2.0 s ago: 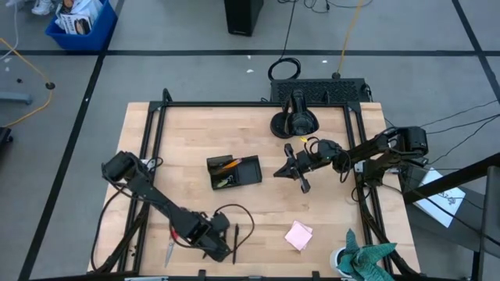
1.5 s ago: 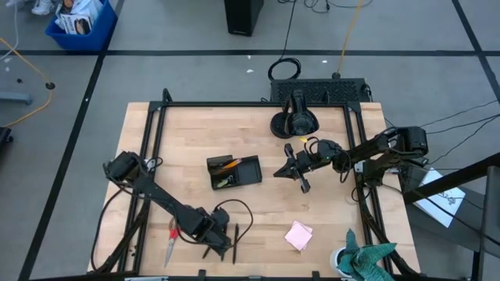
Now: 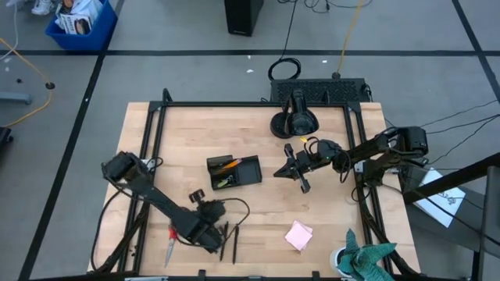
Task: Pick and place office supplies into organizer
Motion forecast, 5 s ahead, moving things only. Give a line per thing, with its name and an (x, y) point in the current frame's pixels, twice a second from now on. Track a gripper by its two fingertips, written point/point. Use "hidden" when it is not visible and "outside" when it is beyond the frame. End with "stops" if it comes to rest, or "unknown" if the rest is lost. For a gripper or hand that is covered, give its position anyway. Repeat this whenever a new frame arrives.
black pen: (211, 217) (211, 179) (213, 165) (215, 161) (217, 160) (218, 161) stops
robot's left gripper: (214, 205)/(215, 207) (216, 174)/(217, 176) (218, 166)/(219, 168) (222, 153)/(223, 155) (227, 156)/(227, 158) (228, 155)/(228, 158) (228, 157)/(228, 159) (228, 158)/(229, 162) (230, 153)/(231, 160) (225, 192)/(227, 199) (225, 227)/(229, 233)

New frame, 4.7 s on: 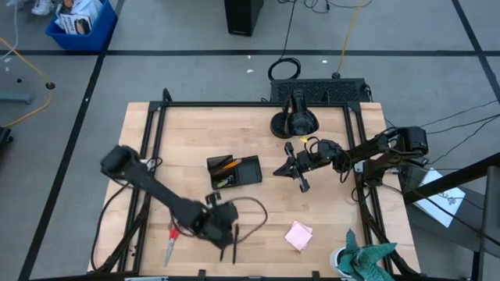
black pen: (224, 241) hidden (224, 241) (224, 241) (224, 241) (225, 238) (230, 224) (224, 200) (218, 176) (219, 163) (221, 160)
robot's left gripper: (231, 212)/(233, 219) (221, 230)/(226, 235) (221, 230)/(227, 234) (223, 233)/(228, 237) (222, 238)/(227, 242) (224, 238)/(225, 239) (233, 222)/(233, 222) (232, 198)/(232, 199) (210, 168)/(210, 168) (227, 160)/(227, 162) (224, 155)/(225, 156)

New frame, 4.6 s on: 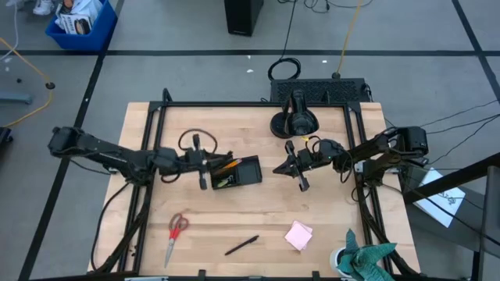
robot's left gripper: (226, 156)/(226, 158) (226, 156)/(226, 157) (229, 158)/(229, 159) (229, 160)/(229, 161) (228, 160)/(229, 163) (232, 161)/(233, 167) (238, 170)/(239, 177) (246, 227)/(248, 234) (242, 237)/(244, 249) (242, 234)/(244, 246) (231, 222)/(234, 233)

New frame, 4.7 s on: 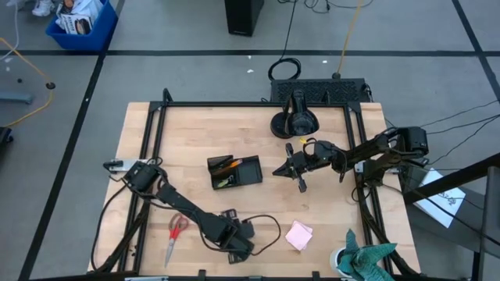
black pen: hidden hidden hidden hidden hidden hidden hidden (238, 192) (228, 179) (214, 163) (215, 160)
robot's left gripper: (233, 227)/(236, 239) (228, 218)/(231, 229) (231, 212)/(235, 223) (233, 209)/(237, 220) (235, 208)/(240, 218) (236, 212)/(238, 217) (244, 207)/(245, 209) (249, 190)/(249, 192) (224, 170)/(225, 171) (224, 159)/(224, 161) (223, 155)/(223, 157)

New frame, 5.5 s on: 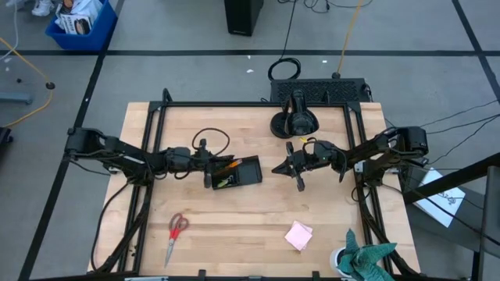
robot's left gripper: (228, 161)/(228, 162) (226, 162)/(226, 164) (227, 163)/(228, 167) (233, 163)/(234, 172) (233, 168)/(234, 179) (197, 215)/(201, 225) (185, 227)/(192, 234) (176, 233)/(185, 236) (176, 225)/(185, 228) stops

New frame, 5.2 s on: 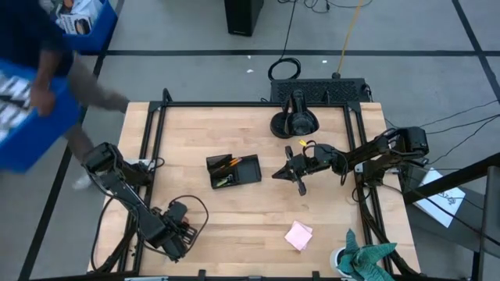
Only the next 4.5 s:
red-handled scissors: (175, 236) (176, 235) (177, 234) (181, 228) (195, 206) (208, 188) (222, 176) (223, 170) (224, 165) (224, 160)
robot's left gripper: (175, 220)/(183, 225) (176, 220)/(184, 224) (177, 220)/(185, 224) (191, 216)/(192, 217) (207, 197)/(207, 198) (206, 172)/(206, 173) (233, 165)/(233, 167) (230, 146)/(230, 148) (225, 147)/(225, 148) (232, 152)/(232, 154)

